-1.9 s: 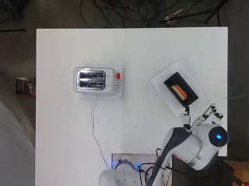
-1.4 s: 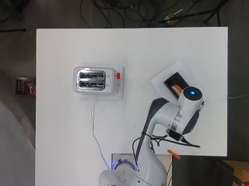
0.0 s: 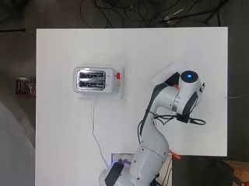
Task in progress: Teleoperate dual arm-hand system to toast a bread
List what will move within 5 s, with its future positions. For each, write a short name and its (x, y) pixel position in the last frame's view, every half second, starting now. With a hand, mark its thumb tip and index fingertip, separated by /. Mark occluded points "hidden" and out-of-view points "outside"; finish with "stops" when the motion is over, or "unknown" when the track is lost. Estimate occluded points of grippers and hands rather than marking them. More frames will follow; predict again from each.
slice of bread: (179, 92) (179, 92) (178, 91) (178, 91) hidden (178, 91) (175, 92) (177, 91) (175, 91) (171, 92) (158, 91)
five-fingered robot hand: (177, 95)/(192, 82) (178, 96)/(188, 87) (179, 98)/(188, 90) (174, 96)/(178, 81) (168, 95)/(171, 79) (175, 96)/(183, 88) (175, 97)/(184, 90) (177, 100)/(188, 94) (175, 100)/(184, 93) (171, 99)/(178, 91) (157, 96)/(164, 88)

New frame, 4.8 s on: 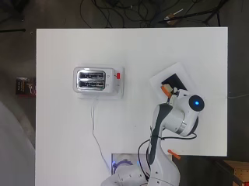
slice of bread: (169, 92) (141, 89) (110, 92) (96, 92) hidden hidden (88, 90) hidden (88, 85) (90, 86) (90, 86)
five-fingered robot hand: (168, 98)/(175, 89) (141, 94)/(147, 85) (110, 96)/(114, 88) (96, 97)/(99, 88) (86, 94)/(88, 84) (88, 94)/(90, 84) (89, 92)/(91, 84) (87, 90)/(89, 81) (88, 89)/(90, 80) (90, 89)/(92, 81) (91, 90)/(93, 81)

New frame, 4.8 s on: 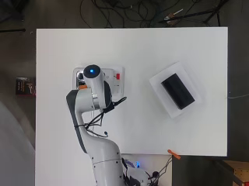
five-fingered robot hand: (90, 91)/(92, 82) (92, 89)/(94, 80) (93, 88)/(95, 79) (93, 88)/(95, 79) (92, 88)/(94, 79) (105, 84)/(117, 74) (113, 81)/(130, 72) (114, 78)/(131, 70) (118, 74)/(135, 68) (121, 75)/(138, 69) (120, 76)/(138, 70)

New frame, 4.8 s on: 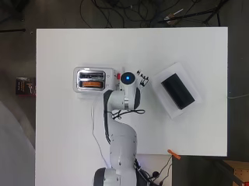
five-fingered robot hand: (121, 76)/(139, 71) (118, 75)/(137, 69) (117, 75)/(137, 69) (119, 76)/(140, 71) (119, 77)/(139, 73) (118, 71)/(139, 66) (118, 68)/(139, 62) (120, 69)/(140, 63) (120, 69)/(140, 64) stops

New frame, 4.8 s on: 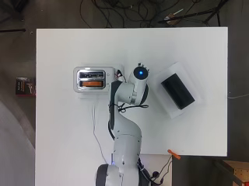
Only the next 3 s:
five-fingered robot hand: (118, 70)/(139, 64) (122, 72)/(142, 66) (125, 74)/(145, 68) (128, 76)/(148, 70) (125, 79)/(146, 73) (123, 82)/(143, 76) (120, 86)/(141, 79)

